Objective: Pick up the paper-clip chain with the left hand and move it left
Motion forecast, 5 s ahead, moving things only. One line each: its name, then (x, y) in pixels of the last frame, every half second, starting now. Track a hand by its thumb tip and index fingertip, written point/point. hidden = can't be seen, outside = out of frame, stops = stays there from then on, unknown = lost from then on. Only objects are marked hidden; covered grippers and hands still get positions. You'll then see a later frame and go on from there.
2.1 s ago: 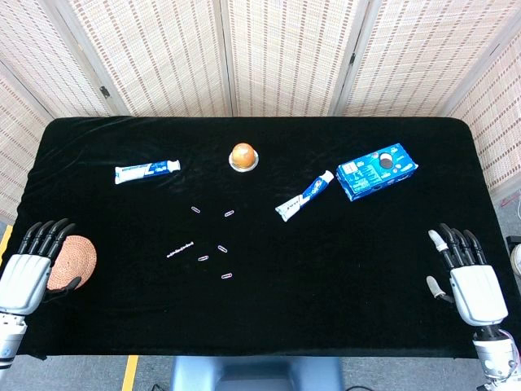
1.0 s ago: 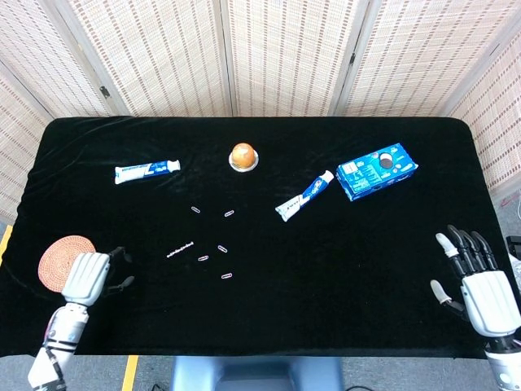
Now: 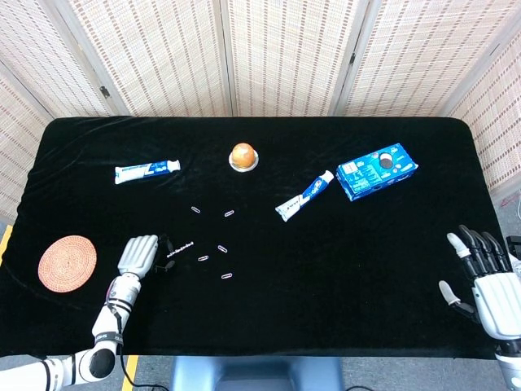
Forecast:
silver metal chain: (180, 249) (180, 249) (181, 250) (181, 252) (180, 253) (179, 252) (171, 248) (157, 240) (160, 241) (178, 254) (199, 272)
left hand: (173, 262)/(172, 250) (175, 258)/(174, 249) (176, 258)/(175, 250) (176, 260)/(175, 251) (175, 261)/(174, 252) (174, 260)/(172, 251) (168, 255)/(165, 247) (158, 246)/(154, 239) (160, 247)/(157, 239) (179, 259)/(176, 251) (200, 277)/(199, 268)
right hand: (441, 283)/(449, 235) (444, 280)/(452, 232) (444, 279)/(453, 231) (444, 279)/(453, 231) (444, 279)/(452, 231) (443, 279)/(452, 231) (442, 279)/(451, 231) (441, 279)/(448, 231) (440, 278)/(447, 230) (444, 279)/(456, 231) (452, 281)/(469, 233)

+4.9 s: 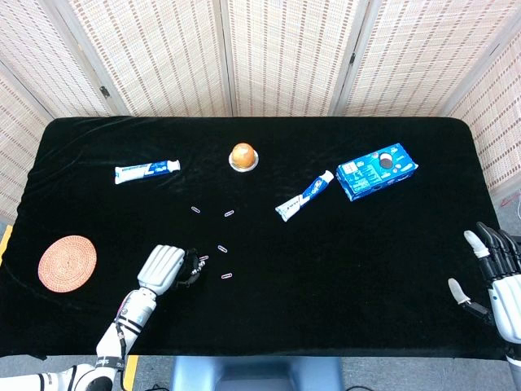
silver metal chain: (197, 269) (209, 283) (216, 283) (216, 277) (207, 263) (199, 259) (199, 261) (208, 253) (225, 254) (220, 251) (212, 246)
paper clip: (226, 276) (226, 276) (226, 276) (225, 269) (214, 255) (206, 250) (206, 253) (216, 244) (233, 247) (228, 244) (221, 239)
paper clip: (203, 258) (203, 258) (203, 258) (203, 258) (203, 258) (203, 258) (203, 257) (212, 248) (230, 250) (224, 247) (217, 243)
left hand: (198, 274)/(196, 266) (209, 288)/(208, 280) (217, 288)/(216, 279) (217, 282)/(215, 274) (207, 269)/(206, 261) (199, 265)/(198, 256) (199, 266)/(197, 258) (208, 259)/(206, 251) (225, 260)/(224, 252) (220, 256)/(219, 248) (212, 251)/(210, 243)
right hand: (451, 280)/(466, 232) (458, 285)/(478, 238) (464, 288)/(485, 240) (470, 289)/(494, 241) (469, 286)/(492, 240) (466, 283)/(487, 236) (464, 282)/(484, 235) (466, 283)/(487, 235) (473, 283)/(497, 235) stops

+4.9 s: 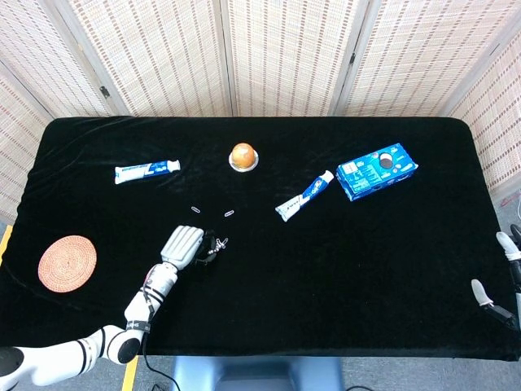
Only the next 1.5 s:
silver metal chain: (215, 249) (199, 235) (160, 242) (157, 252)
paper clip: (224, 242) (208, 225) (167, 232) (166, 246)
paper clip: (220, 246) (204, 229) (164, 236) (162, 247)
paper clip: (221, 244) (204, 226) (164, 234) (164, 245)
left hand: (215, 254)/(213, 246) (199, 240)/(196, 232) (159, 248)/(155, 240) (154, 257)/(148, 215)
right hand: (474, 281)/(498, 233) (470, 281)/(493, 234) (457, 283)/(474, 236) (451, 283)/(467, 236)

